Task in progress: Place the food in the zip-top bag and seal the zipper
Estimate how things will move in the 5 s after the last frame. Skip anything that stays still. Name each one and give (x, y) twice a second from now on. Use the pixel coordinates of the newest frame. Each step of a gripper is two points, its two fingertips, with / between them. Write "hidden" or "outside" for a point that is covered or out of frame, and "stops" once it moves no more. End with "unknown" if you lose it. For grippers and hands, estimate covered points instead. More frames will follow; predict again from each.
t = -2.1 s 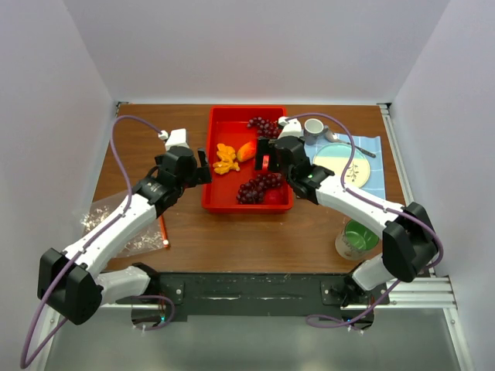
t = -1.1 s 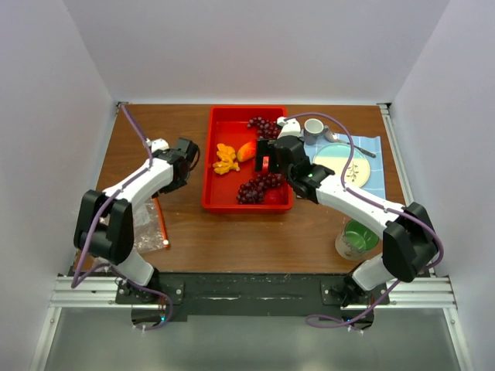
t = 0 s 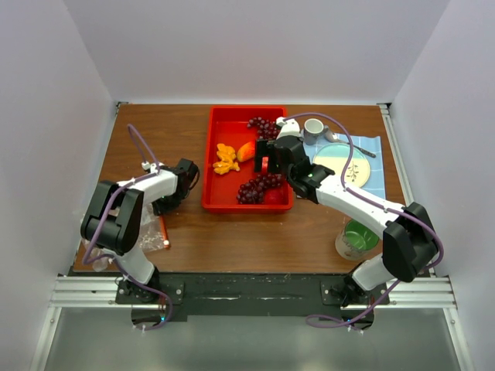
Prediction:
clear zip-top bag with orange zipper: (124, 231) (139, 197) (153, 170) (163, 168) (167, 171) (170, 175) (168, 173) (166, 171) (166, 170) (168, 169) (173, 168)
round red fruit: (264, 164) (264, 164) (264, 164) hidden hidden hidden hidden hidden (264, 164) (260, 159) (249, 145)
robot's left gripper: (155, 212)/(160, 210) (164, 191)/(164, 191) (176, 162)/(176, 162) (185, 161)/(185, 161) (186, 161)/(186, 161) (155, 165)/(155, 165) (164, 163)/(164, 163) (174, 159)/(174, 159) (179, 158)/(179, 158) (181, 158)/(181, 158) (187, 157)/(187, 157)
robot's right gripper: (255, 158)/(281, 156) (253, 159)/(278, 156) (216, 156)/(237, 151) (193, 157)/(210, 155) (189, 154)/(199, 153) (207, 156)/(208, 156) (199, 159)/(212, 156) (202, 145)/(222, 140) (256, 149)/(280, 147) (254, 166)/(273, 163) (247, 147)/(265, 145)

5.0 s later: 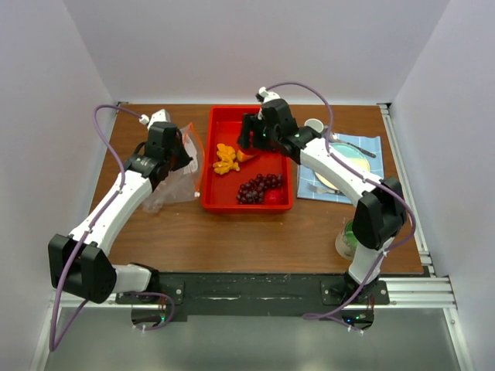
clear zip-top bag with orange zipper: (173, 168) (182, 165) (189, 162) (187, 163) (179, 162) (180, 162) (181, 162) (182, 162) (186, 162) stops
round red fruit: (247, 144) (222, 146) (204, 156) (174, 170) (167, 172) (168, 172) (169, 172) (170, 172) (174, 172) (179, 172) (177, 177)
orange-red mango: (248, 151) (249, 151) (249, 151) (249, 151) (249, 151) (249, 151) (249, 153) (247, 148) (230, 146) (206, 151) (187, 162)
robot's left gripper: (188, 156)/(188, 156) (197, 151)/(197, 151) (204, 144)/(204, 144) (194, 150)/(194, 150) (190, 151)/(190, 151) (191, 150)/(191, 150) (191, 150)/(191, 150) (193, 150)/(193, 150) (195, 150)/(195, 150) (195, 146)/(195, 146) (192, 145)/(192, 145)
robot's right gripper: (240, 142)/(258, 141) (203, 144)/(218, 145) (201, 144)/(222, 145) (200, 147)/(223, 145) (233, 129)/(257, 131) (242, 145)/(263, 152) (245, 145)/(263, 154) (247, 146)/(259, 151) (202, 119)/(216, 121) (194, 136)/(209, 138) (195, 138)/(219, 138)

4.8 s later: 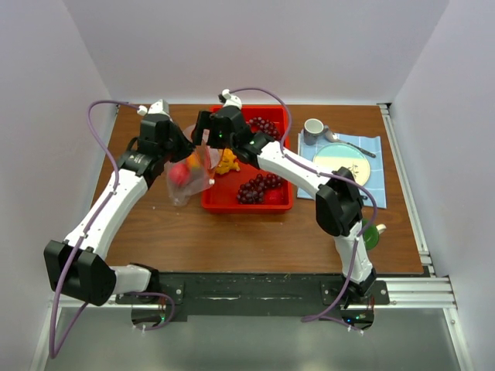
orange-red mango: (193, 160) (180, 165) stops
bunch of dark purple grapes: (258, 189) (258, 189) (258, 189) (255, 186) (251, 183) (249, 180) (249, 181) (249, 180) (248, 151) (223, 138) (207, 146)
robot's right gripper: (191, 136)/(214, 138) (216, 134)/(242, 135) (249, 179)/(274, 177) (242, 192)/(266, 189) (244, 175)/(250, 174) (240, 175)/(262, 171) (233, 181)/(256, 180) (242, 178)/(248, 178) (244, 144)/(251, 144) (217, 132)/(222, 131) (197, 141)/(200, 140)

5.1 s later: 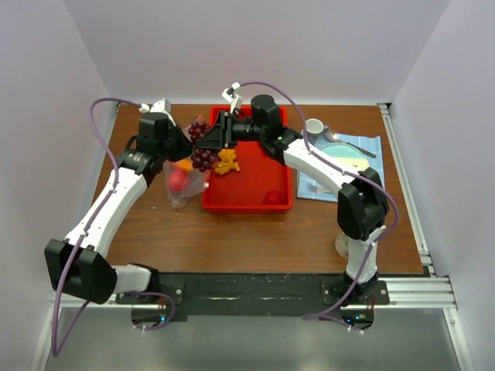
round red fruit: (178, 181) (184, 173) (183, 172) (182, 182) (179, 185) (177, 186) (175, 186) stops
orange-red mango: (183, 165) (190, 158) (191, 158) (184, 166) (178, 168) stops
bunch of dark purple grapes: (203, 148) (208, 147) (213, 152) (197, 169) (191, 170) (189, 170) stops
bunch of dark red grapes: (266, 132) (266, 132) (266, 132) hidden hidden (266, 132) (266, 132) (266, 133) (264, 135) (261, 133) (256, 119)
robot's left gripper: (195, 146)/(195, 146) (194, 143)/(194, 143) (198, 144)/(198, 144) (199, 145)/(199, 145) (186, 146)/(186, 146) (182, 147)/(182, 147) (180, 148)/(180, 148) (180, 148)/(180, 148) (180, 148)/(180, 148) (182, 147)/(182, 147) (187, 147)/(187, 147)
robot's right gripper: (197, 145)/(201, 145) (203, 144)/(206, 145) (212, 143)/(221, 144) (203, 147)/(223, 145) (231, 131)/(253, 128) (247, 130)/(269, 122) (256, 131)/(276, 120) (254, 137)/(275, 128) (254, 141)/(267, 136) (258, 135)/(262, 134) (255, 109)/(261, 108)

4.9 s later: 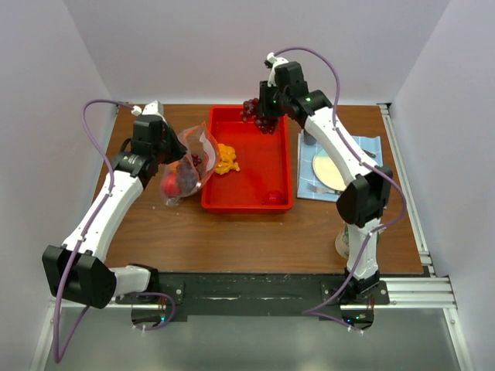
round red fruit: (172, 185) (171, 184) (170, 184) (169, 184) (166, 183) (165, 183) (165, 182) (170, 174) (169, 173) (170, 179) (162, 174)
bunch of dark red grapes: (261, 116) (241, 128) (222, 141) (213, 155) (212, 164) (212, 166) (212, 166) (204, 164) (197, 158) (196, 165) (193, 168)
robot's right gripper: (258, 111)/(263, 111) (237, 118)/(242, 117) (220, 131)/(224, 129) (199, 146)/(207, 144) (193, 140)/(210, 138) (210, 148)/(226, 144) (216, 153)/(223, 151) (219, 146)/(219, 146) (209, 130)/(209, 130) (215, 139)/(217, 138) (232, 125)/(254, 121)

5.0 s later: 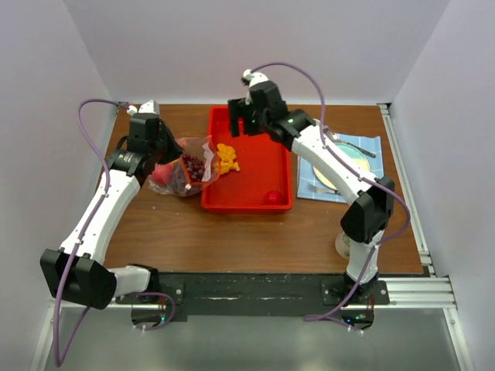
knobbly yellow ginger piece: (226, 159) (226, 159) (226, 159) (223, 159) (220, 159) (222, 161) (230, 161) (235, 161) (235, 161) (235, 161) (230, 168)
robot's right gripper: (230, 128)/(253, 124) (229, 154)/(247, 154) (222, 153)/(240, 154) (217, 157)/(231, 159) (213, 158)/(227, 161) (219, 160)/(227, 162) (239, 153)/(242, 153) (237, 146)/(254, 147) (240, 147)/(256, 149) (234, 152)/(250, 153) (229, 158)/(244, 158)

